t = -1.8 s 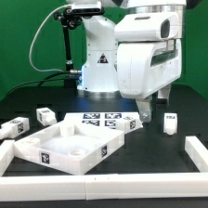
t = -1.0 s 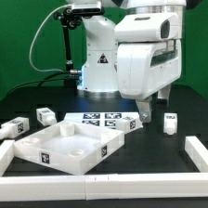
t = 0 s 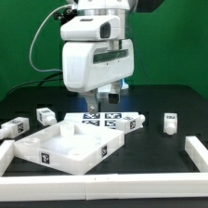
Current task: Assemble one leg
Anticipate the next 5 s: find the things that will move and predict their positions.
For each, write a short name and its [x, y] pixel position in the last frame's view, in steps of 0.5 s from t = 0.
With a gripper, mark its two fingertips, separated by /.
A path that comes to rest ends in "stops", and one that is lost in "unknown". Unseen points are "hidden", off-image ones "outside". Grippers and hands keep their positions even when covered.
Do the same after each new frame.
white square tabletop: [70, 147] [70, 147] [70, 147] [70, 147] [68, 149] [84, 151] [105, 154] [121, 156] [140, 157] [155, 158] [155, 158]
gripper: [96, 112]/[112, 104] [89, 114]/[104, 105] [81, 123]/[96, 113] [78, 139]/[93, 130] [82, 139]/[90, 134] [101, 135]/[102, 135] [117, 140]/[117, 139] [118, 141]/[118, 140] [140, 145]/[140, 144] [145, 146]/[144, 144] [147, 126]/[148, 116]

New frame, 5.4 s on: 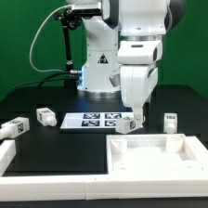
white table leg with tags: [130, 124] [130, 124] [130, 124] [130, 124] [130, 124] [130, 124] [130, 124] [130, 124] [129, 124] [132, 119] [146, 92]
gripper: [140, 121]/[145, 111] [117, 114]/[138, 108] [109, 112]/[138, 108] [112, 112]/[140, 113] [110, 115]/[136, 116] [107, 114]/[130, 115] [113, 109]/[134, 113] [114, 114]/[135, 118] [117, 118]/[138, 122] [124, 117]/[133, 119] [140, 87]/[151, 87]

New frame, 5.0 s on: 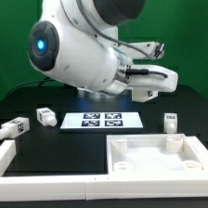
white table leg with tags: [146, 92] [150, 93] [154, 95] [162, 98] [172, 106] [178, 113] [184, 122] [191, 135] [194, 139] [193, 143] [194, 147]
gripper: [140, 87]/[151, 87] [138, 82]/[150, 80] [143, 83]/[158, 80] [155, 93]/[172, 90] [160, 99]/[178, 96] [175, 111]/[192, 109] [173, 119]/[190, 117] [182, 131]/[199, 129] [182, 134]/[199, 132] [182, 138]/[199, 136] [182, 144]/[199, 142]

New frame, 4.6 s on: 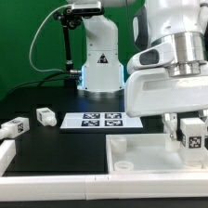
gripper: [181, 140]/[198, 138] [182, 144]/[199, 142] [172, 137]/outside [172, 135]/outside [181, 134]/[202, 132] [185, 132]/[203, 134] [190, 133]/[202, 138] [177, 131]/outside [175, 134]/outside [181, 137]/outside [185, 136]/[204, 136]

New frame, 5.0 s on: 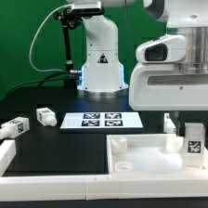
gripper: [185, 136]/[204, 136] [187, 134]/[198, 139] [187, 131]/[206, 141] [183, 132]/outside [182, 137]/outside [189, 136]/outside [188, 137]/[203, 141] [192, 136]/[203, 141] [176, 136]/outside [174, 139]/outside [185, 139]/[203, 138]

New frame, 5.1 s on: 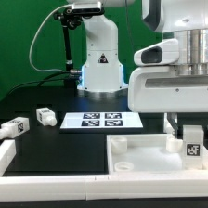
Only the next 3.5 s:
white square tabletop: [155, 158] [155, 158] [155, 158] [155, 158] [155, 158] [155, 158] [153, 157] [148, 155]
white table leg with tags: [193, 150] [193, 150] [193, 150] [194, 150] [193, 150] [193, 150] [190, 150] [183, 149]
gripper: [184, 138]/[203, 138] [188, 135]/[201, 140] [193, 136]/[197, 141] [189, 135]/[203, 144] [183, 135]/outside [178, 140]/outside [182, 140]/[201, 142] [173, 139]/[190, 142]

